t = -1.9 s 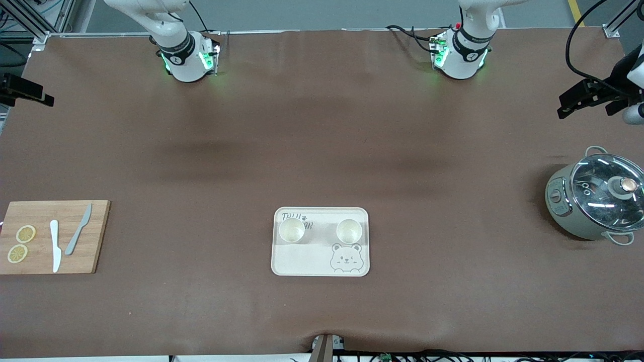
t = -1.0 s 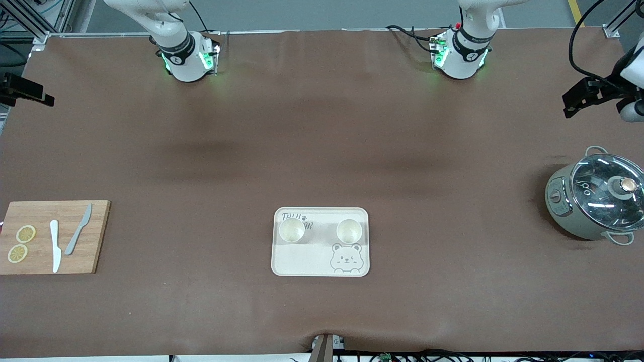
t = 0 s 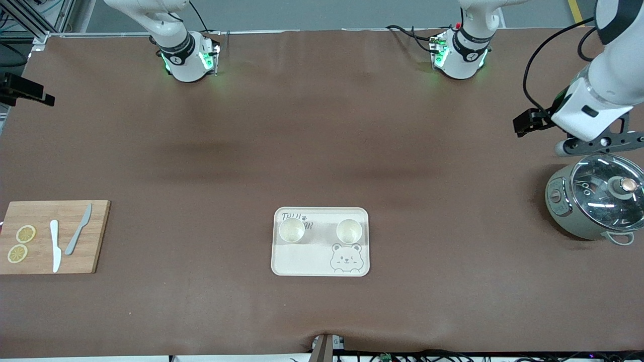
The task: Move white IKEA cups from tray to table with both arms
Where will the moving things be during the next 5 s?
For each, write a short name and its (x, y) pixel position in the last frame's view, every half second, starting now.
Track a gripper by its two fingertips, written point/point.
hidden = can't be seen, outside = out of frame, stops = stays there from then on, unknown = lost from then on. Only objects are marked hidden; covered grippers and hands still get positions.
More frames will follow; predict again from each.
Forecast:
white cup: (348, 231) (348, 231) (348, 231) (348, 231) (348, 231) (347, 230) (346, 230) (347, 229) (374, 226) (417, 211) (458, 201)
robot's left gripper: (521, 133)/(564, 128) (497, 168)/(535, 166) (440, 202)/(473, 202) (388, 221)/(417, 220) (360, 230)/(389, 229) (349, 236)/(373, 235) (349, 233)/(361, 233) (353, 229)/(354, 229) (378, 228)/(379, 228) (428, 211)/(429, 211) (483, 194)/(484, 194)
robot's right gripper: (17, 102)/(53, 102) (18, 102)/(54, 102) (18, 102)/(54, 102) (18, 102)/(54, 102) (18, 102)/(54, 102) (18, 102)/(54, 102) (16, 103)/(52, 103) (21, 120)/(59, 118) (36, 135)/(73, 132) (77, 177)/(111, 173) (124, 209)/(154, 208)

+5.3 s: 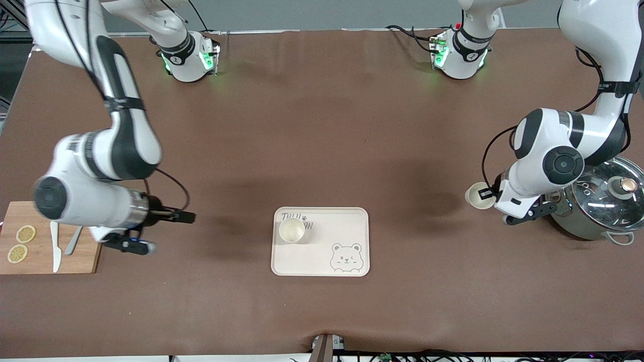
white cup: (292, 230) (292, 230) (292, 230) (293, 230) (291, 229) (265, 223) (205, 200) (159, 179) (148, 173) stops
robot's left gripper: (490, 193)/(491, 193) (485, 203)/(486, 203) (481, 208)/(490, 204) (491, 205)/(518, 195) (502, 188)/(535, 176) (512, 173)/(549, 160) (526, 162)/(565, 147) (558, 154)/(601, 140) (560, 153)/(603, 140) (555, 147)/(597, 135) (548, 141)/(590, 131)
robot's right gripper: (166, 212)/(193, 218) (225, 214)/(249, 225) (261, 218)/(284, 231) (273, 222)/(289, 232) (287, 226)/(288, 226) (260, 220)/(261, 220) (198, 198)/(199, 199) (134, 173)/(135, 173) (138, 173)/(138, 173) (137, 176)/(137, 176) (129, 174)/(143, 174)

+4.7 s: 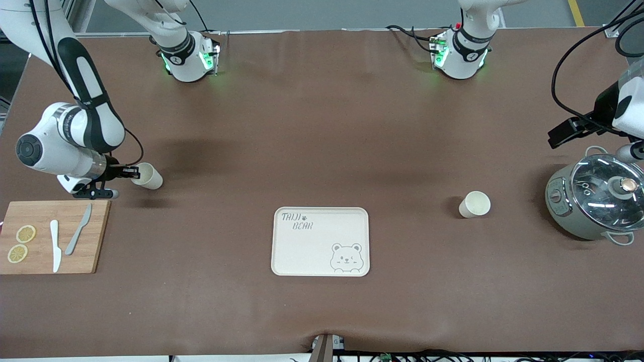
robot's left gripper: (552, 145)/(594, 132) (544, 140)/(585, 131) (542, 128)/(583, 121) (545, 119)/(587, 113) (545, 117)/(587, 112) (549, 116)/(592, 111) (549, 115)/(592, 111) (553, 114)/(597, 111) (554, 112)/(598, 110) (553, 109)/(597, 107) (551, 114)/(594, 111)
robot's right gripper: (135, 176)/(138, 176) (118, 176)/(138, 176) (69, 190)/(100, 186) (21, 163)/(60, 158) outside/(40, 116) (10, 107)/(51, 104) stops

